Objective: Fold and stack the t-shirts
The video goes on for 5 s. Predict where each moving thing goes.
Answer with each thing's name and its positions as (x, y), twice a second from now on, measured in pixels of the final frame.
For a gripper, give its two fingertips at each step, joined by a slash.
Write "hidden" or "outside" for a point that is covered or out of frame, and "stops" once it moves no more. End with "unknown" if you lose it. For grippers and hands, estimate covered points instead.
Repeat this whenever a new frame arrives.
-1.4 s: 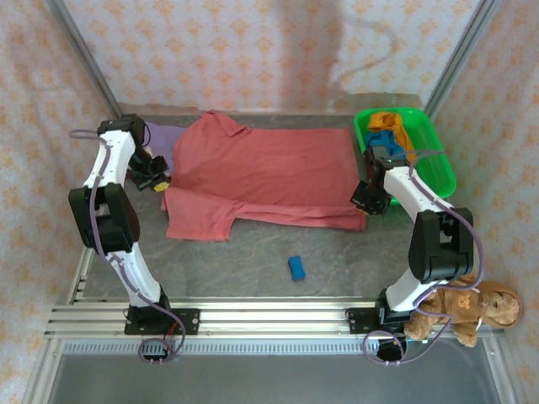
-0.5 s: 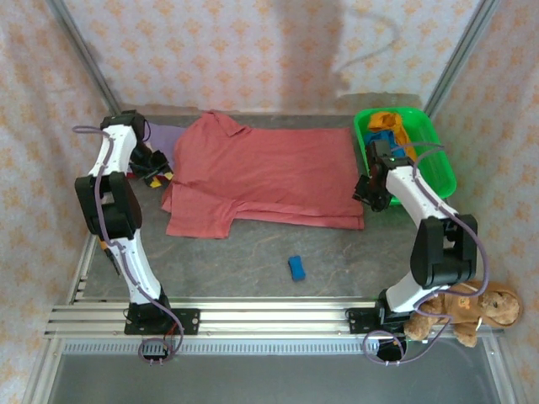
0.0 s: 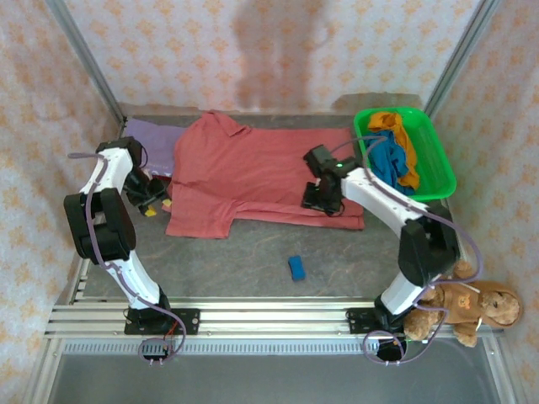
robot's left gripper: (155, 213)/(167, 206) (160, 234)/(171, 228) (163, 235)/(172, 230) (168, 234)/(171, 233) (172, 213)/(172, 213) (169, 226)/(175, 223) (169, 237)/(176, 234) (179, 229)/(179, 229) (181, 172)/(181, 172) (193, 158)/(193, 158) (199, 153)/(199, 153)
robot's right gripper: (308, 206)/(321, 210) (244, 222)/(255, 222) (223, 230)/(232, 230) (226, 233)/(227, 233) (229, 227)/(229, 227) (231, 220)/(231, 220) (230, 221)/(230, 221) (229, 221)/(229, 221) (224, 200)/(224, 200) (237, 187)/(237, 187) (242, 177)/(242, 177)

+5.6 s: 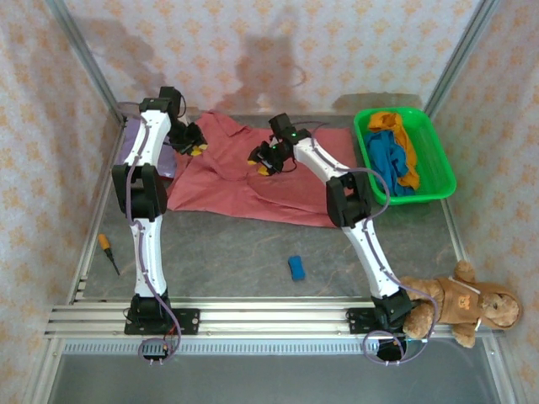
robot's left gripper: (200, 152)/(204, 148) (196, 163)/(207, 153) (210, 172)/(222, 161) (211, 177)/(223, 164) (214, 176)/(227, 164) (218, 158)/(229, 146) (225, 155)/(240, 144) (267, 198)/(282, 189) (280, 200)/(295, 189) stops
robot's right gripper: (249, 164)/(258, 171) (260, 170)/(271, 176) (265, 167)/(276, 174) (271, 165)/(282, 172) (273, 171)/(284, 178) (275, 172)/(286, 180) (289, 181)/(301, 188) (328, 205)/(342, 217) (344, 198)/(359, 218) (342, 189)/(355, 210) (341, 190)/(357, 210)

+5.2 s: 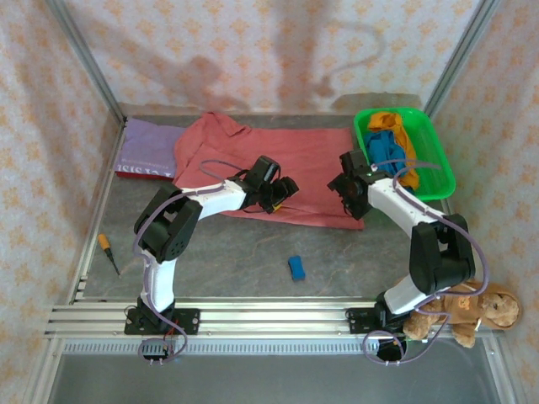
robot's left gripper: (281, 203)/(295, 191) (281, 203)/(295, 191) (286, 198)/(299, 185) (284, 189)/(297, 176) (297, 208)/(311, 196) (309, 212)/(322, 199) (313, 203)/(326, 189) (309, 189)/(321, 175) (290, 195)/(304, 182) (268, 198)/(284, 186) (259, 180)/(276, 169)
robot's right gripper: (337, 189)/(354, 209) (330, 199)/(347, 218) (331, 199)/(346, 219) (329, 191)/(344, 210) (335, 180)/(351, 200) (343, 177)/(358, 197) (345, 183)/(359, 203) (341, 190)/(356, 211) (324, 194)/(340, 213) (321, 194)/(336, 212) (317, 193)/(333, 210)

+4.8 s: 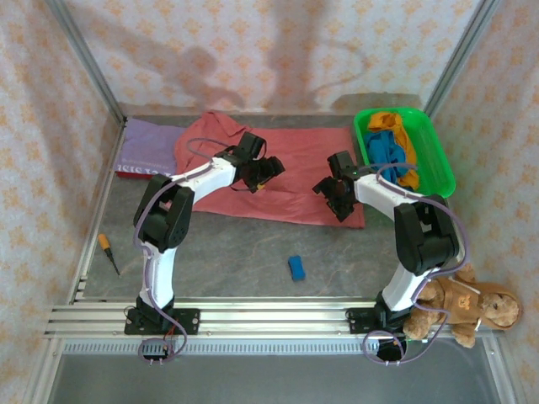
coral red t-shirt: (263, 173) (263, 173) (263, 173) (262, 176) (264, 189) (266, 205) (266, 207) (266, 209) stops
robot's left gripper: (264, 184)/(280, 172) (236, 183)/(256, 174) (216, 196)/(236, 189) (214, 205)/(233, 197) (219, 225)/(239, 216) (213, 243)/(232, 231) (206, 221)/(226, 207) (200, 155)/(216, 148) (204, 143)/(217, 138) (201, 146)/(211, 141) (204, 144)/(212, 140)
robot's right gripper: (319, 194)/(335, 213) (309, 190)/(326, 206) (304, 194)/(322, 207) (303, 201)/(322, 214) (306, 214)/(326, 227) (313, 229)/(333, 243) (317, 217)/(339, 230) (317, 192)/(339, 200) (325, 186)/(347, 193) (329, 188)/(351, 195) (332, 197)/(355, 204)

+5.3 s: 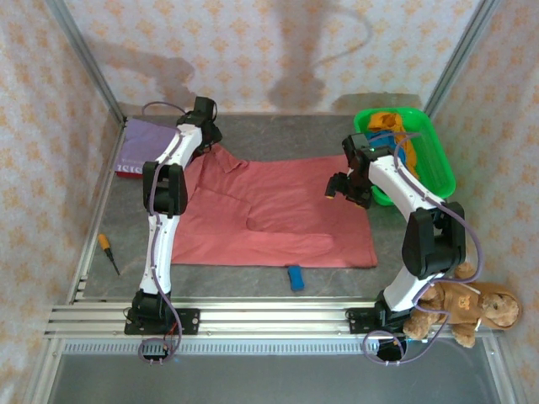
coral red t-shirt: (266, 211) (266, 211) (266, 211) (266, 211) (266, 211) (266, 211) (266, 212) (267, 217) (266, 226) stops
robot's left gripper: (203, 143)/(212, 138) (206, 142)/(212, 138) (210, 142)/(210, 141) (210, 142)/(211, 142) (211, 148)/(211, 147) (211, 143)/(211, 143) (206, 135)/(206, 135) (206, 156)/(206, 156) (199, 178)/(199, 177) (202, 191)/(202, 191) (198, 214)/(198, 214)
robot's right gripper: (332, 197)/(355, 204) (333, 198)/(355, 205) (332, 188)/(355, 195) (330, 159)/(342, 162) (333, 155)/(342, 155) (337, 158)/(341, 159) (341, 159)/(341, 159) (349, 181)/(349, 181) (353, 193)/(353, 193) (356, 209)/(356, 209) (347, 222)/(360, 223)

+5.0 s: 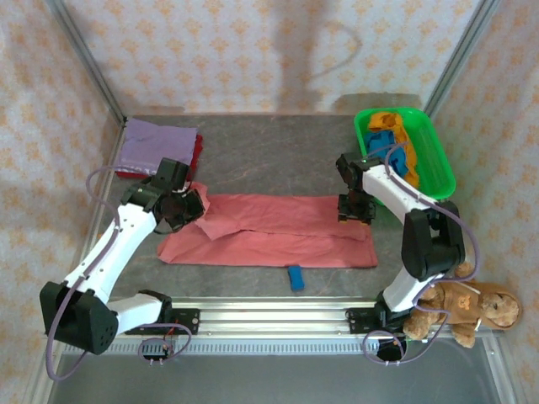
robot's left gripper: (198, 214)/(198, 214) (198, 227)/(199, 227) (200, 212)/(200, 212) (206, 201)/(206, 201) (205, 205)/(206, 204) (203, 205)/(203, 205) (204, 211)/(204, 211) (203, 215)/(203, 214) (204, 215)/(204, 215) (203, 215)/(203, 215) (198, 212)/(198, 212)
robot's right gripper: (347, 222)/(360, 223) (308, 217)/(320, 222) (261, 221)/(272, 226) (219, 235)/(229, 238) (215, 237)/(223, 239) (209, 239)/(216, 240) (213, 239)/(216, 240) (211, 239)/(217, 239) (212, 239)/(216, 239) (214, 239)/(214, 239) (215, 237)/(215, 237)

